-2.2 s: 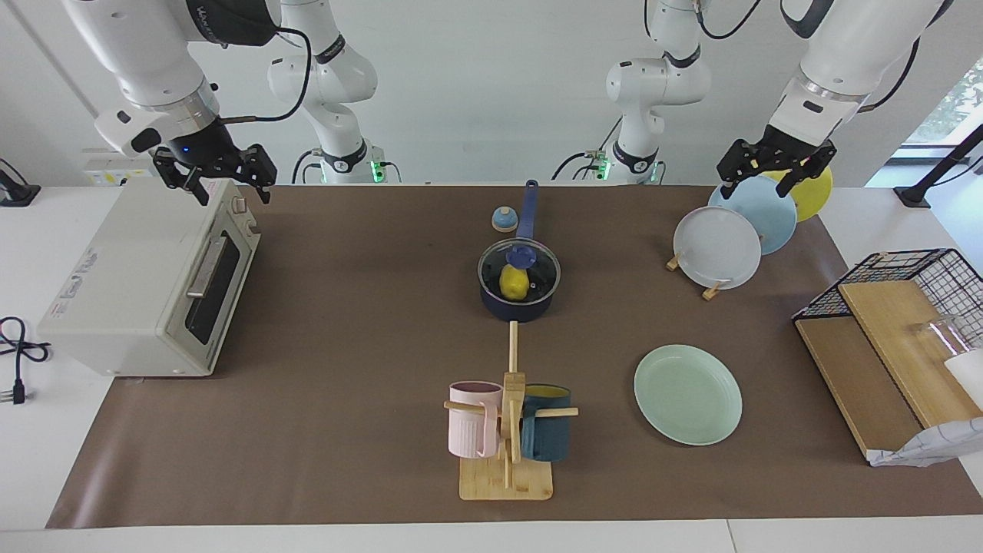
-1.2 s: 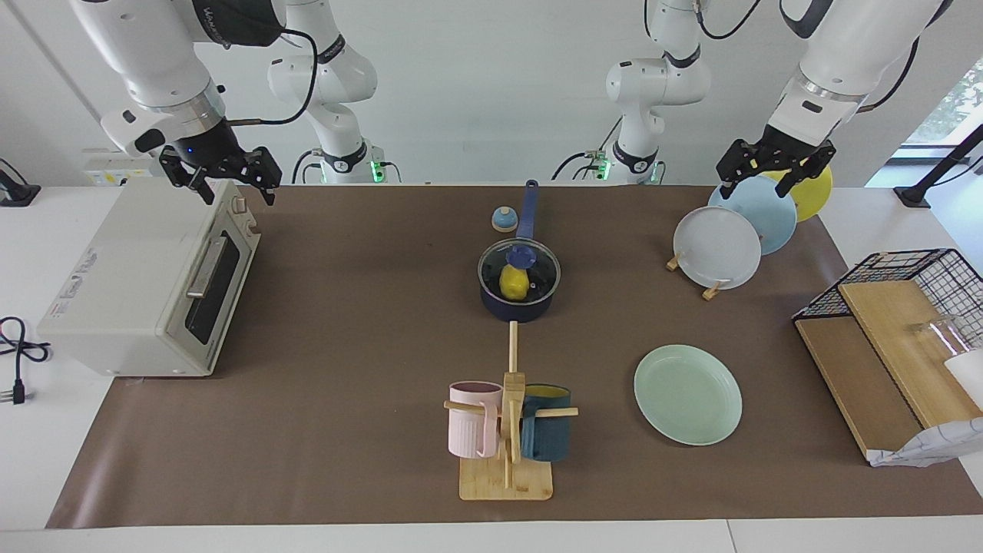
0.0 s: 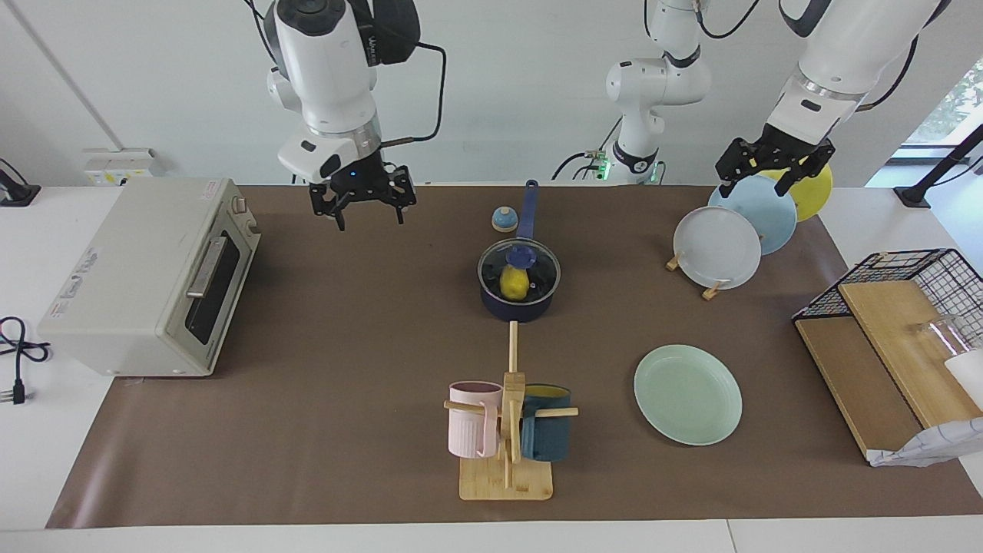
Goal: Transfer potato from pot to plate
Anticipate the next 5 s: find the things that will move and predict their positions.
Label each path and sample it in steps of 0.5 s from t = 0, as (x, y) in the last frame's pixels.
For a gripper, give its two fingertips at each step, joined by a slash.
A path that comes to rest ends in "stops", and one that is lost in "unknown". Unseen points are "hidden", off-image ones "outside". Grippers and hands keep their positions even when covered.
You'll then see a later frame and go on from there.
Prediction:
glass lid with blue knob: (518, 270) (518, 270) (518, 270) (518, 270) (518, 270) (517, 270) (516, 270) (514, 269) (492, 267) (417, 293) (344, 317)
robot's left gripper: (725, 196)/(777, 194) (720, 197)/(773, 196) (720, 198)/(774, 197) (719, 198)/(772, 197) (715, 199)/(768, 198) (715, 199)/(768, 199) (714, 200)/(767, 200) (708, 199)/(761, 198) (704, 199)/(758, 199) (628, 210)/(677, 206) (531, 243)/(573, 234)
robot's right gripper: (351, 228)/(404, 222) (456, 230)/(505, 229) (492, 239)/(538, 236) (501, 260)/(543, 256) (496, 261)/(538, 257) (496, 263)/(537, 259) (503, 264)/(532, 261) (504, 263)/(533, 260) (494, 250)/(525, 247) (398, 290)/(431, 282) (311, 318)/(344, 306)

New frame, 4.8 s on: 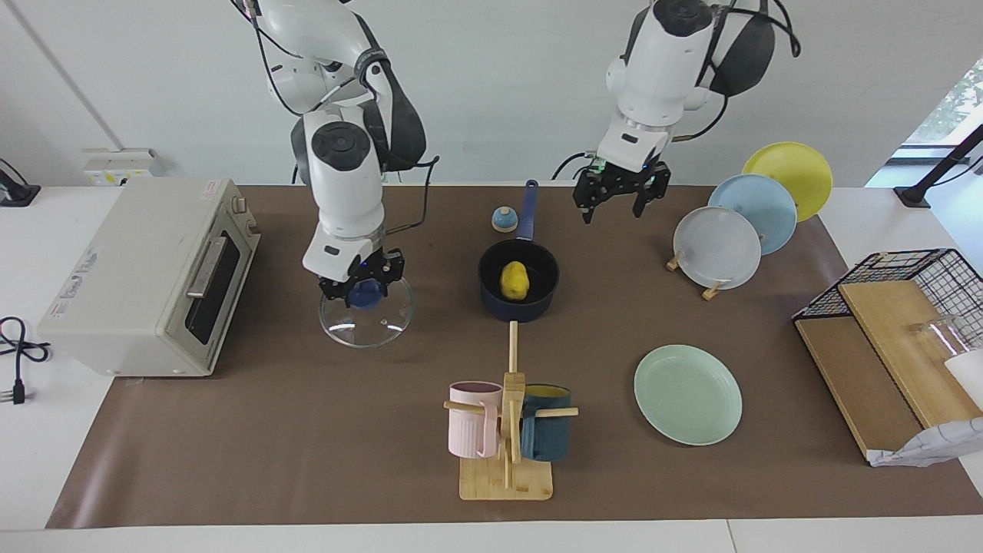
glass lid with blue knob: (366, 310) (318, 326) stops
yellow potato: (515, 281) (515, 281) (515, 281) (515, 281) (515, 281) (515, 281) (516, 281) (518, 278) (551, 259) (653, 290) (699, 387)
robot's left gripper: (568, 229)/(612, 222) (512, 261)/(551, 251) (502, 274)/(541, 265) (500, 283)/(537, 273) (495, 280)/(532, 270) (496, 281)/(531, 271) (501, 281)/(526, 274) (504, 271)/(529, 264) (546, 256)/(575, 248) (668, 307)/(700, 302) (684, 385)/(715, 382)
robot's right gripper: (348, 304)/(381, 294) (294, 325)/(327, 313) (294, 321)/(326, 310) (291, 322)/(322, 311) (293, 322)/(324, 311) (296, 324)/(326, 313) (292, 324)/(325, 312) (284, 322)/(328, 306) (285, 282)/(335, 267) (256, 221)/(313, 215) (234, 211)/(289, 210)

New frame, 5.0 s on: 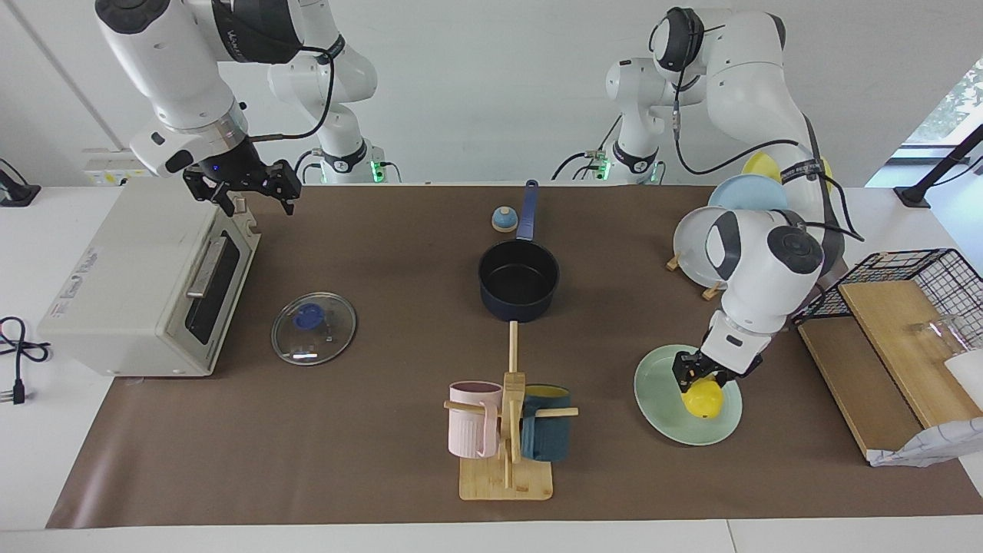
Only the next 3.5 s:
robot's left gripper: (684, 389)/(714, 386) (678, 393)/(708, 390) (675, 389)/(707, 387) (682, 377)/(728, 374) (723, 296)/(776, 291) (724, 209)/(777, 203) (712, 206)/(763, 202) (714, 205)/(765, 202)
robot's right gripper: (234, 211)/(289, 210) (231, 216)/(286, 215) (225, 218)/(279, 219) (223, 217)/(277, 218) (212, 216)/(266, 218) stops

